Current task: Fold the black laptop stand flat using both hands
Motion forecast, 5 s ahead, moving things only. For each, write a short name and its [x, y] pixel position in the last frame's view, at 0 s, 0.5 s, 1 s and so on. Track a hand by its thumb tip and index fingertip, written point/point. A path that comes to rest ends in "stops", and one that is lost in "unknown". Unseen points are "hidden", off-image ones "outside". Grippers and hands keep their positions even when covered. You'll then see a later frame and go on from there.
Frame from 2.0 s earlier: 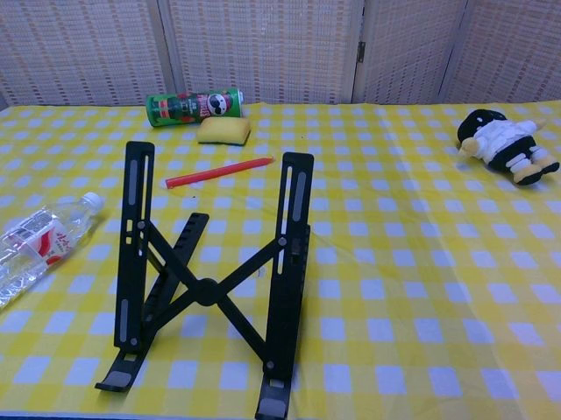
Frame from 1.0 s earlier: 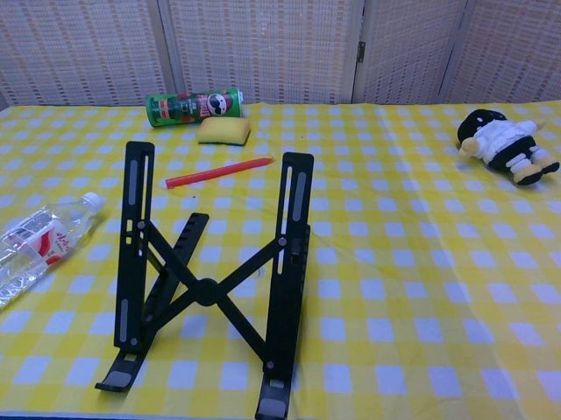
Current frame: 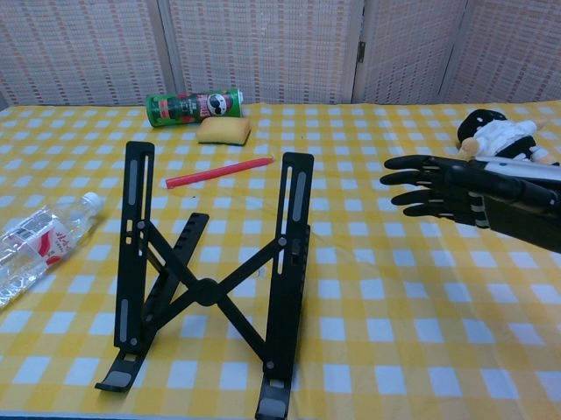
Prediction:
black folding laptop stand: [210, 282] [210, 282] [200, 287] [175, 317] [177, 320] [180, 316] [185, 318] [183, 327] stops
left robot hand: outside outside outside outside outside outside outside outside outside [0, 302]/[61, 220] [51, 340]/[120, 263]
right robot hand: [447, 174]/[385, 164] [310, 170]/[266, 184] [282, 150]/[210, 178] [286, 198]/[161, 229] [309, 233]/[172, 244] [316, 249]/[215, 251] [323, 252]/[227, 274] [324, 261]/[222, 287] [333, 243]/[222, 259] [343, 139]/[224, 168] [350, 133]/[241, 162]

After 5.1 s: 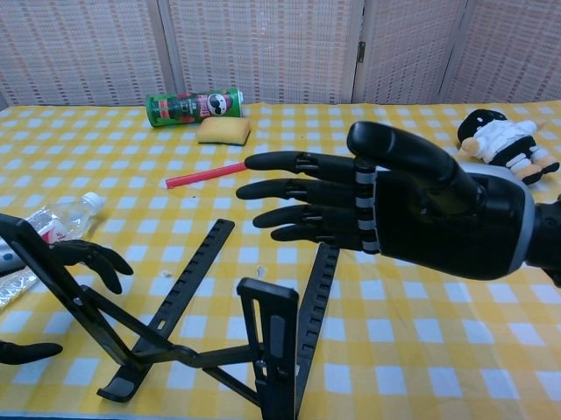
black folding laptop stand: [182, 329] [182, 329] [182, 329] [185, 324] [185, 320] [184, 317] [178, 318] stops
left robot hand: [61, 348]/[132, 272] [95, 345]/[148, 292] [101, 343]/[150, 301] [105, 338]/[150, 306] [104, 331]/[147, 303] [102, 324]/[147, 286] [98, 325]/[149, 269] [99, 325]/[149, 274] [99, 324]/[148, 279] [99, 322]/[147, 278] [100, 319]/[148, 276]
right robot hand: [352, 133]/[245, 162] [366, 136]/[259, 164] [372, 144]/[266, 168] [375, 148]/[269, 171] [374, 152]/[270, 173] [365, 229]/[272, 200] [351, 376]/[270, 256] [323, 417]/[247, 280] [289, 400]/[223, 271] [284, 382]/[216, 261] [300, 376]/[223, 259]

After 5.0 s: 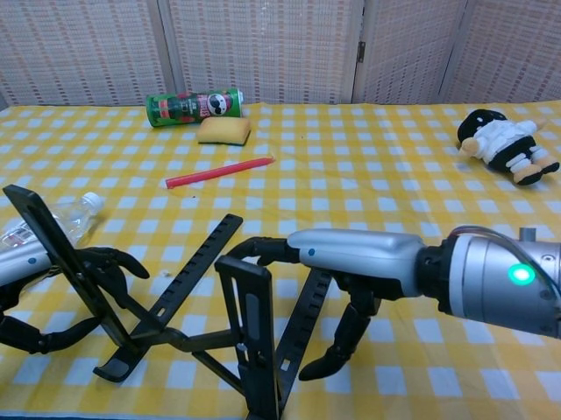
black folding laptop stand: [177, 314] [177, 315] [177, 317] [183, 313] [187, 311] [195, 305] [217, 295] [235, 309] stops
left robot hand: [100, 319]/[148, 276] [103, 321]/[151, 278] [107, 321]/[153, 279] [105, 314]/[156, 259] [108, 309]/[158, 251] [108, 305]/[155, 242] [98, 297]/[137, 218] [100, 266]/[149, 188] [130, 246]/[184, 181] [149, 245]/[204, 176] [140, 239]/[192, 167]
right robot hand: [300, 376]/[223, 259] [276, 379]/[202, 265] [273, 388]/[195, 277] [309, 370]/[220, 241] [292, 364]/[209, 217] [245, 352]/[183, 196] [286, 289]/[246, 152] [420, 219]/[375, 97] [399, 274]/[350, 195] [359, 307]/[344, 279] [345, 290]/[333, 266]

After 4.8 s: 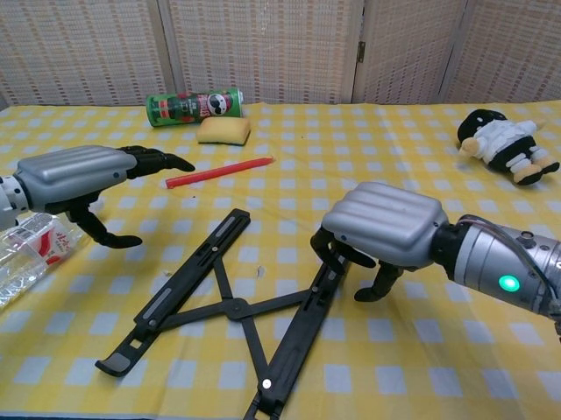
black folding laptop stand: [235, 309] [229, 305] [216, 298] [205, 300] [205, 300] [205, 300] [202, 299] [197, 302] [201, 307] stops
left robot hand: [142, 241]/[195, 169] [138, 237]/[189, 165] [134, 234]/[183, 162] [150, 230]/[203, 166] [158, 240]/[220, 178] [156, 241]/[220, 180] [160, 244]/[222, 180] [162, 249]/[226, 183] [168, 250]/[231, 182] [163, 243]/[222, 171] [140, 231]/[195, 154]
right robot hand: [355, 297]/[341, 272] [331, 279]/[320, 256] [307, 255]/[295, 234] [292, 255]/[273, 228] [296, 285]/[271, 258] [295, 310]/[269, 282] [282, 321]/[254, 297] [268, 320]/[240, 294] [258, 316]/[226, 289] [259, 323]/[194, 286] [264, 333]/[150, 293]

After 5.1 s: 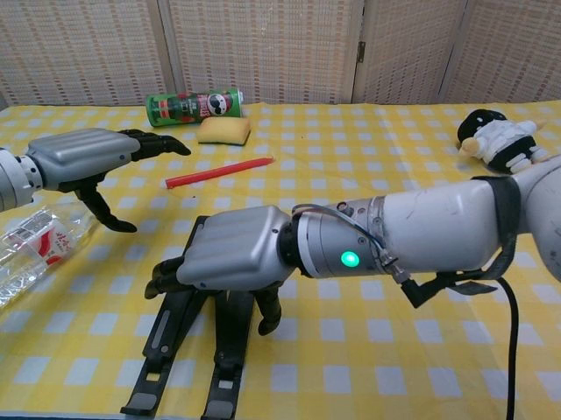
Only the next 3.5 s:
black folding laptop stand: [202, 311] [202, 311] [202, 311] [211, 312] [217, 308] [224, 312] stops
left robot hand: [136, 230]/[190, 153] [124, 226]/[175, 149] [118, 227]/[168, 148] [119, 227]/[168, 148] [121, 224]/[171, 145] [123, 215]/[172, 136] outside outside
right robot hand: [261, 332]/[146, 296] [254, 337]/[139, 311] [250, 333]/[132, 319] [244, 331]/[170, 323] [246, 321]/[176, 305] [258, 306]/[138, 270] outside outside

